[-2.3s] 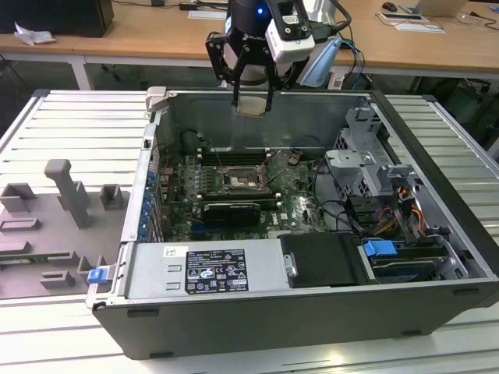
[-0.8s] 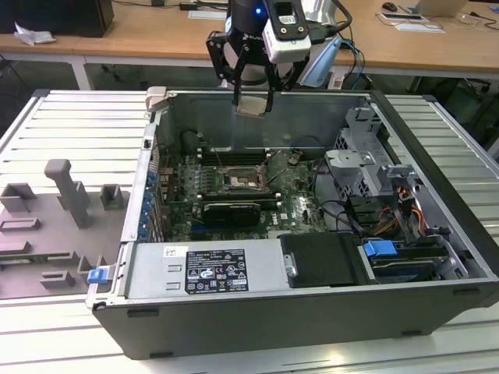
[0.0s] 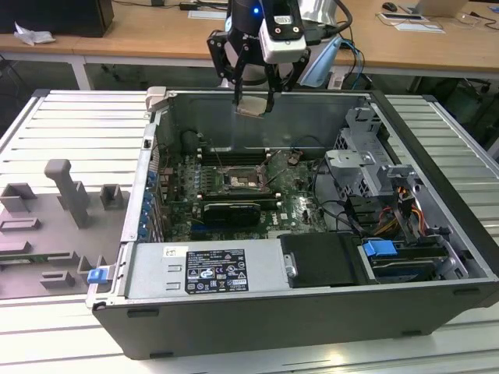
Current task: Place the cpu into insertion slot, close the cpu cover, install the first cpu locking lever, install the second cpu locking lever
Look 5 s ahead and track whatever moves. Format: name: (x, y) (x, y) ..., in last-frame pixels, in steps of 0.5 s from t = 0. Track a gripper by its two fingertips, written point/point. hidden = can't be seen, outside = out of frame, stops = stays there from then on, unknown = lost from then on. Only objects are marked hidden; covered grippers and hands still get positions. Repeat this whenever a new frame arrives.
gripper: (267, 111)/(240, 105) (267, 111)/(241, 104) (267, 112)/(241, 105) (268, 114)/(242, 106) (268, 116)/(243, 107) (268, 119)/(246, 108) (268, 119)/(246, 108) (268, 120)/(247, 108) (268, 121)/(248, 108) stops

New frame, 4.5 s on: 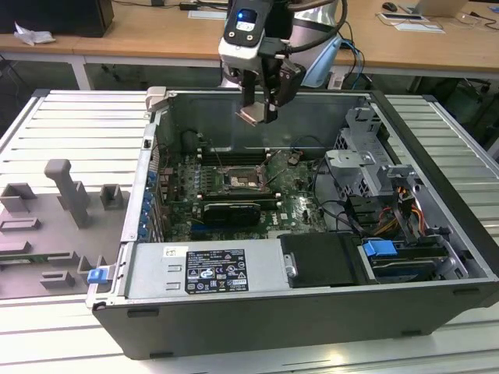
square silver CPU: (254, 113) (254, 114) (255, 114) (255, 115) (255, 116) (255, 118) (255, 120) (255, 121) (255, 122) stops
gripper: (268, 122)/(250, 109) (268, 123)/(251, 109) (268, 124)/(252, 109) (267, 125)/(253, 110) (267, 126)/(254, 111) (266, 128)/(256, 112) (265, 130)/(257, 114) (264, 132)/(257, 115) (264, 133)/(257, 117) stops

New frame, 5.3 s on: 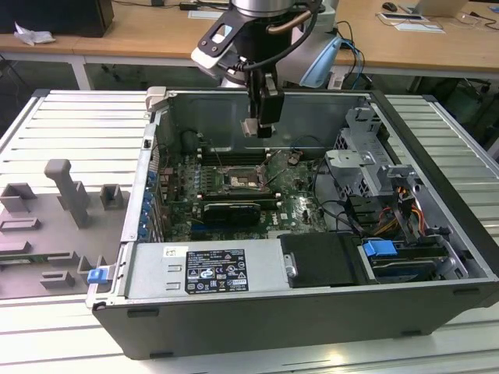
square silver CPU: (254, 127) (254, 131) (253, 135) (251, 138) (249, 141) (249, 145) (248, 147) (248, 148) (248, 149) stops
gripper: (263, 138)/(257, 121) (263, 141)/(257, 124) (261, 146)/(256, 129) (257, 149)/(253, 132) (256, 152)/(252, 135) (255, 156)/(251, 139) (255, 157)/(251, 140) (255, 159)/(250, 142) (254, 160)/(250, 143) stops

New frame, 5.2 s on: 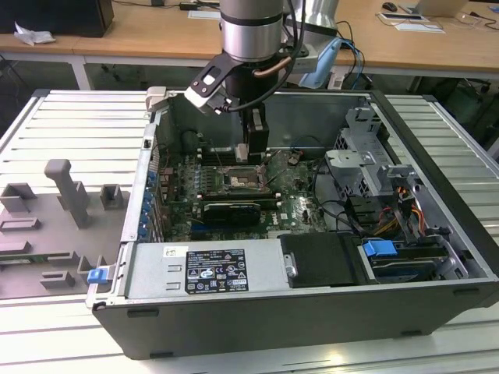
square silver CPU: (247, 153) (247, 154) (247, 157) (246, 161) (245, 164) (244, 165) (242, 166) (241, 166) stops
gripper: (254, 163)/(250, 146) (254, 164)/(250, 147) (253, 167)/(249, 151) (252, 172)/(249, 156) (251, 175)/(248, 158) (249, 176)/(246, 159) (247, 177)/(244, 160) (247, 177)/(244, 161) stops

